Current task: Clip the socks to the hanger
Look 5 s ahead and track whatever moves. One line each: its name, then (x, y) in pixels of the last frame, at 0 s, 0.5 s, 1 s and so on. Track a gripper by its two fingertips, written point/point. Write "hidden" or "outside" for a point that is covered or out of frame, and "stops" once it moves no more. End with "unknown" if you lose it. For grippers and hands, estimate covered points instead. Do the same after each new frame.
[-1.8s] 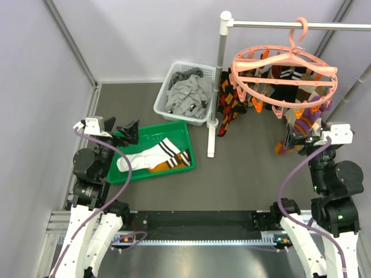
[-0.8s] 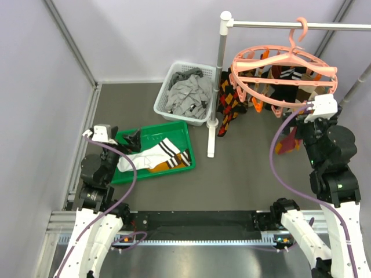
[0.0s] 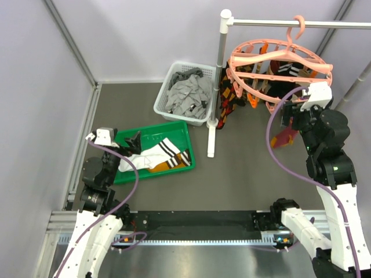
robot's right gripper: (285, 106)/(307, 103) (288, 105)/(308, 104) (287, 105)/(302, 104) (287, 103)/(297, 103) (288, 102)/(298, 102) (288, 102)/(301, 103) (286, 100)/(303, 100) (286, 101)/(303, 101) (290, 99)/(307, 100) (296, 99)/(305, 100) (291, 99)/(297, 100)

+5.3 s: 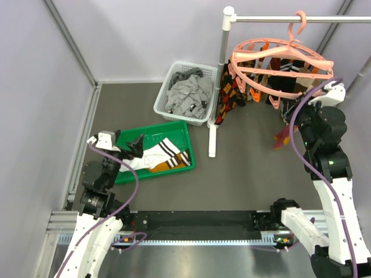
white sock with black stripes: (147, 155) (147, 155) (147, 155) (147, 155) (147, 155) (148, 152) (170, 136) (202, 132) (235, 134) (253, 132) (256, 131)
robot's left gripper: (121, 129)/(143, 133) (138, 128)/(157, 132) (159, 137)/(172, 141) (162, 145)/(168, 146) (167, 147)/(167, 147) (165, 141)/(165, 141) (173, 124)/(173, 124) (208, 121)/(208, 121) (242, 128)/(242, 128) (259, 125)/(259, 125) (262, 124)/(262, 124)
robot's right gripper: (285, 99)/(290, 100) (282, 100)/(285, 102) (283, 101)/(287, 102) (284, 101)/(288, 102) (284, 102)/(288, 103) (284, 102)/(288, 103) (282, 102)/(286, 103) (277, 102)/(281, 103) (274, 101)/(277, 102) (271, 101)/(275, 102) (271, 102)/(274, 103)

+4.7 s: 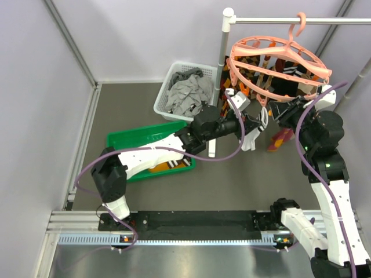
white sock with black stripes: (255, 131) (256, 131) (258, 130) (260, 129) (263, 128) (265, 129) (267, 130) (269, 132) (273, 133) (274, 134) (271, 134)
robot's left gripper: (261, 123)/(261, 123) (263, 124)/(263, 124) (264, 123)/(264, 123) (266, 119)/(266, 119) (268, 120)/(268, 120) (268, 121)/(268, 121) (262, 116)/(271, 128) (252, 101)/(261, 114) (262, 107)/(267, 120) (267, 108)/(271, 119) (270, 106)/(272, 111)
robot's right gripper: (271, 102)/(274, 103) (271, 102)/(274, 103) (271, 102)/(274, 103) (270, 102)/(274, 103) (269, 103)/(275, 104) (270, 103)/(283, 106) (275, 104)/(288, 106) (276, 104)/(290, 106) (277, 106)/(293, 106) (277, 106)/(292, 106) (273, 108)/(289, 106)

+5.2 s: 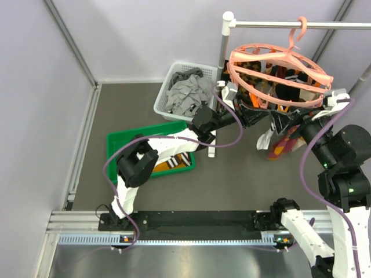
white sock with black stripes: (268, 133) (274, 137) (276, 138) (278, 134) stops
robot's left gripper: (271, 107)/(272, 111) (273, 115)/(275, 118) (274, 117)/(277, 120) (274, 117)/(276, 120) (264, 128)/(271, 139) (262, 128)/(269, 141) (266, 111)/(274, 122) (269, 111)/(275, 118) (270, 113)/(272, 115) (271, 116)/(273, 119) (270, 118)/(272, 120)
robot's right gripper: (272, 109)/(288, 105) (269, 111)/(280, 109) (272, 113)/(279, 113) (275, 109)/(277, 110) (276, 107)/(276, 107) (276, 107)/(276, 107) (277, 107)/(277, 107) (277, 107)/(277, 107) (276, 107)/(277, 107) (270, 107)/(281, 108) (266, 108)/(277, 108)

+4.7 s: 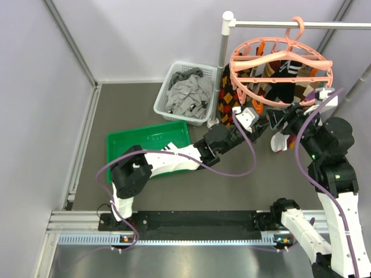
white sock with black stripes: (152, 158) (152, 158) (152, 158) (152, 158) (152, 158) (152, 158) (152, 158) (152, 158) (152, 158) (154, 153) (156, 145)
orange sock with striped cuff: hidden hidden hidden hidden (163, 160) (163, 160) (163, 160) (163, 160) (163, 160) (166, 152) (170, 140)
robot's left gripper: (271, 118)/(273, 120) (270, 118)/(272, 120) (270, 118)/(272, 121) (268, 118)/(274, 125) (251, 120)/(265, 137) (206, 129)/(221, 141) (166, 141)/(176, 145) (169, 145)/(174, 147) (172, 148)/(174, 149) (173, 148)/(173, 148) (169, 127)/(169, 127)

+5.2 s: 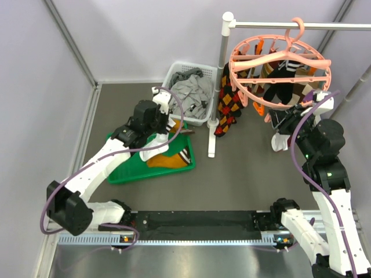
white sock with black stripes: (158, 142) (155, 147) (152, 152) stops
orange sock with striped cuff: (174, 129) (175, 137) (176, 144) (175, 144) (175, 144) (174, 145) stops
robot's left gripper: (167, 121)/(167, 121) (167, 126)/(167, 126) (164, 136)/(168, 137) (164, 141)/(168, 142) (170, 143)/(170, 143) (166, 139)/(167, 139) (162, 147)/(163, 147) (164, 138)/(168, 139) (163, 144)/(167, 145) (166, 144)/(166, 144) (162, 136)/(162, 136)

